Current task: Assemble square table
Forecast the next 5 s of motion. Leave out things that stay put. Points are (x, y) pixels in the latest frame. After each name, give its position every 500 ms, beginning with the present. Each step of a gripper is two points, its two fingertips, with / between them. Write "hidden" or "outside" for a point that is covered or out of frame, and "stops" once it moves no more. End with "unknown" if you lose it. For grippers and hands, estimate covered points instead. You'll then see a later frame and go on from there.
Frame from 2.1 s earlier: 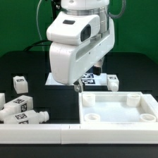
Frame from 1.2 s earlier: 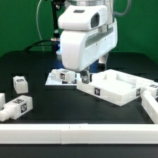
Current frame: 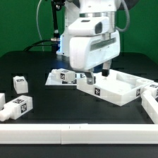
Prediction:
white square tabletop: (116, 86) (116, 86) (116, 86) (114, 85) (111, 83) (106, 73) (105, 66) (113, 70) (125, 73) (105, 98) (110, 105)
gripper: (93, 83)/(104, 77) (93, 89)/(108, 83) (91, 97)/(106, 91) (94, 96)/(103, 92) (93, 92)/(94, 91) (86, 74)/(87, 73) (86, 74)/(87, 73) (79, 76)/(81, 76) (86, 76)/(88, 76) (70, 96)/(72, 96) (73, 104)/(75, 104)

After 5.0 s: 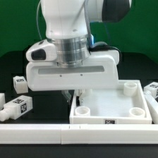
white square tabletop: (110, 105) (114, 107) (116, 109) (117, 110) stops
white table leg: (151, 91) (151, 91) (151, 91) (151, 91) (151, 91) (151, 91) (151, 91) (151, 91) (151, 91) (152, 91) (149, 89)
gripper: (73, 104)/(75, 104) (79, 110)/(80, 110) (79, 115)/(81, 115) (74, 110)/(92, 109) (77, 89)/(106, 88) (96, 82)/(124, 83) (101, 82)/(129, 83) (132, 79)/(157, 83) (135, 81)/outside (144, 90)/outside (150, 91)/outside

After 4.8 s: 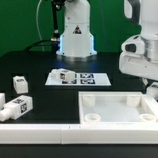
white table leg: (153, 91) (142, 86) (131, 81) (120, 76) (120, 78) (123, 81) (123, 82) (121, 84) stops
gripper: (148, 91)/outside (138, 82)/(147, 85) (132, 78)/(141, 81) (118, 74)/(123, 78) (121, 75)/(124, 80) (124, 79)/(123, 83) (123, 80)/(120, 85) (123, 82)/(119, 87) (124, 80)/(118, 89) (130, 64)/(132, 75) (128, 66)/(141, 76)

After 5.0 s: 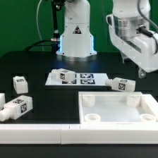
white table leg: (121, 84) (121, 84) (121, 84) (121, 84) (121, 84) (121, 84) (121, 84) (121, 84) (121, 84) (121, 84) (118, 76)
gripper: (128, 66)/(141, 76) (125, 72)/(148, 77) (122, 77)/(145, 76) (120, 79)/(140, 75) (128, 81)/(138, 74) (125, 82)/(137, 77) (122, 81)/(136, 77) (126, 82)/(138, 78) (123, 85)/(135, 80) (118, 87)/(129, 83) (119, 83)/(125, 81)

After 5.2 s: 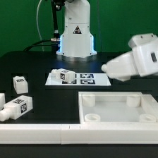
white table leg: (117, 72) (117, 68) (124, 67) (130, 71) (132, 76) (134, 80) (146, 82) (147, 88) (148, 93) (151, 97) (151, 101)
gripper: (116, 70)/(123, 69) (113, 65)/(120, 63) (123, 64)/(133, 62) (124, 67)/(134, 66) (122, 70)/(133, 71) (126, 74)/(138, 74) (138, 75)/(150, 75) (134, 78)/(146, 77) (142, 86)/(154, 84) (144, 91)/(156, 89) (143, 97)/(155, 96)

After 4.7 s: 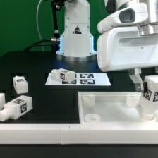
white table leg: (152, 98) (150, 102) (148, 103) (146, 103) (147, 103) (148, 103) (150, 104) stops
gripper: (145, 92)/(156, 91) (143, 98)/(155, 97) (137, 99)/outside (135, 98)/outside (135, 99)/outside (141, 97)/(155, 96) (145, 97)/outside (146, 97)/(157, 100) (139, 95)/outside (137, 95)/outside (139, 96)/outside

